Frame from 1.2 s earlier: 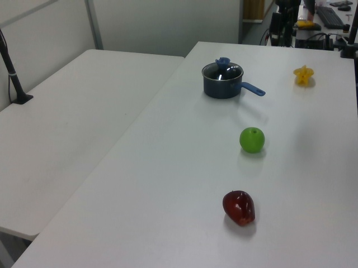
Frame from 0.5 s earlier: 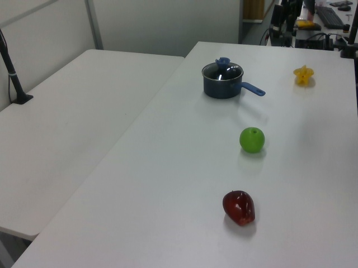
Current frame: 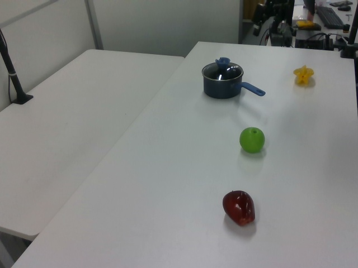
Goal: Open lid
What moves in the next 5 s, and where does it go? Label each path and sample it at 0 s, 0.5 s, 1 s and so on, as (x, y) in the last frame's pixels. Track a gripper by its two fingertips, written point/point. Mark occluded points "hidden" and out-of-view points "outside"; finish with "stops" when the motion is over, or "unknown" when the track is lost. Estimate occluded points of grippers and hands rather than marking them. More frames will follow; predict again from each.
glass lid with blue knob: (223, 70) (223, 70) (223, 70) (223, 70) (223, 70) (223, 70) (223, 69) (229, 60) (251, 50) (263, 57) (267, 65)
gripper: (271, 33)/(256, 36) (250, 44)/(232, 45) (236, 48)/(219, 47) (233, 49)/(216, 49) (229, 59)/(213, 61) (228, 62)/(215, 65) (227, 63)/(216, 66) (231, 53)/(220, 55) (255, 40)/(244, 43) (273, 48)/(263, 50) (271, 60)/(262, 63)

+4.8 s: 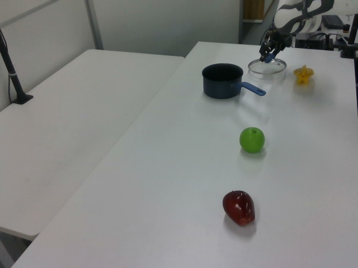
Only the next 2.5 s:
gripper: (272, 58)/(262, 61) (270, 60)/(261, 63) (271, 61)/(260, 64) (271, 46)/(257, 50) (266, 34)/(251, 39) (282, 37)/(269, 43)

